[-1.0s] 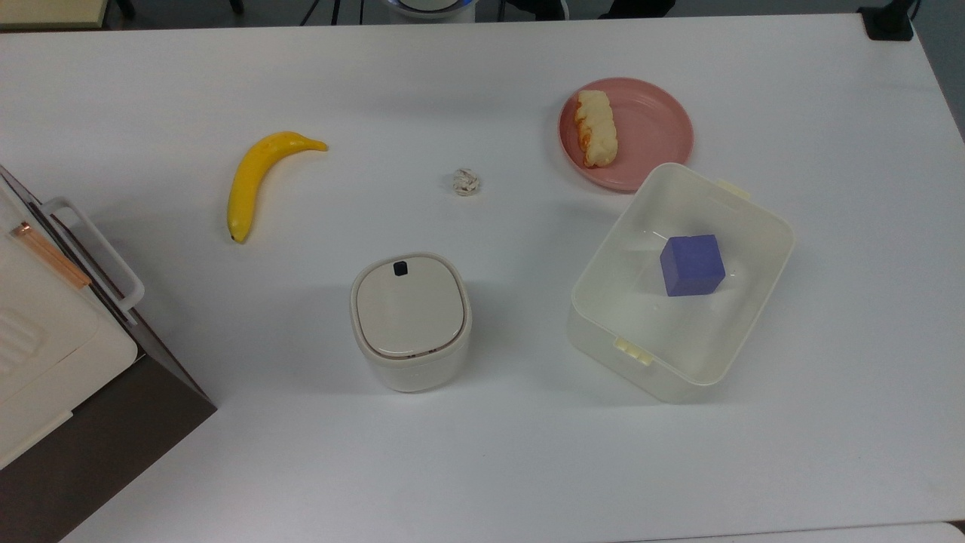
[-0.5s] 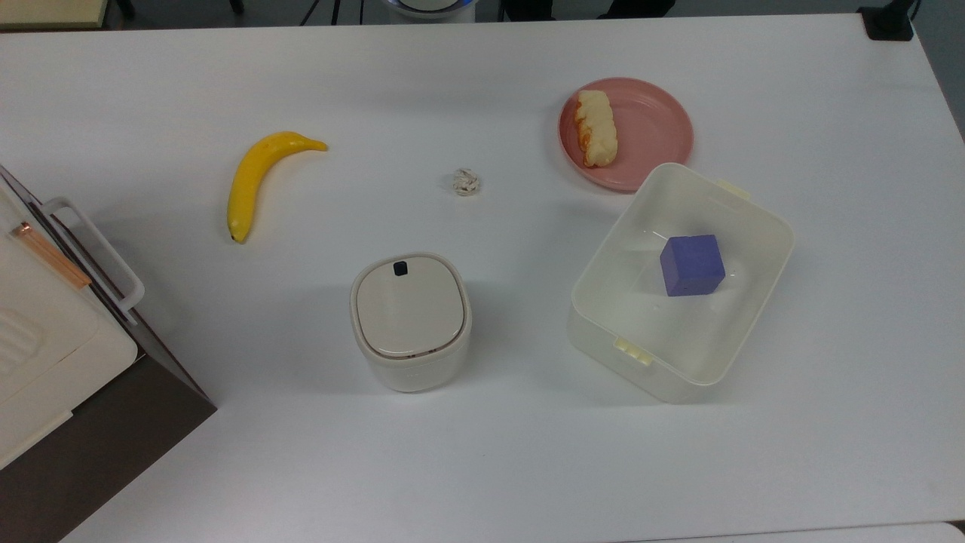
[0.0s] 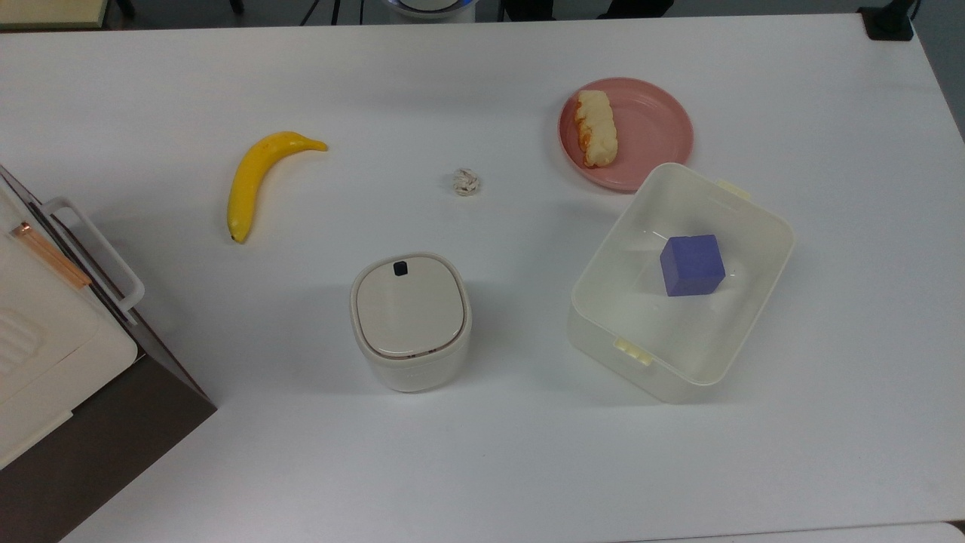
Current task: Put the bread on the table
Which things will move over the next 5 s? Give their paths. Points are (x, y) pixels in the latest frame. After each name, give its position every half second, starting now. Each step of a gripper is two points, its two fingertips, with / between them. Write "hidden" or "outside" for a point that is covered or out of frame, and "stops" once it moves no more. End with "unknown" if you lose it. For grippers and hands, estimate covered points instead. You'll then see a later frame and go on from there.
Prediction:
gripper: outside outside outside outside outside (383, 26)/(461, 25) (494, 74)/(558, 71) (548, 96)/(599, 91) (553, 116)/(590, 112) (576, 113)/(580, 113) (585, 114)/(587, 114)

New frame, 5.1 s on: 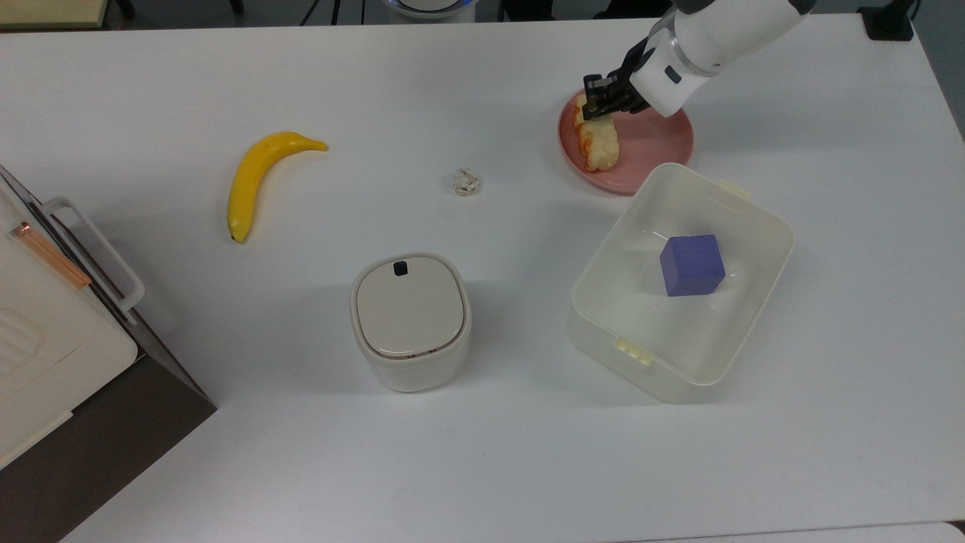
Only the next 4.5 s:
piece of bread: (596, 133) (596, 133) (596, 132) (599, 131) (602, 130) (561, 135) (515, 149) (492, 150) stops
crumpled paper ball: (467, 183) (467, 183) (467, 183) (467, 183) (467, 183) (467, 183) (462, 180) (445, 172) stops
gripper: (589, 114)/(591, 114) (583, 109)/(605, 111) (585, 105)/(632, 107) (593, 115)/(607, 116) (601, 115)/(607, 115) (559, 119)/(564, 119) (518, 136)/(522, 137) (482, 133)/(529, 144) (447, 125)/(511, 144) (291, 14)/(366, 38)

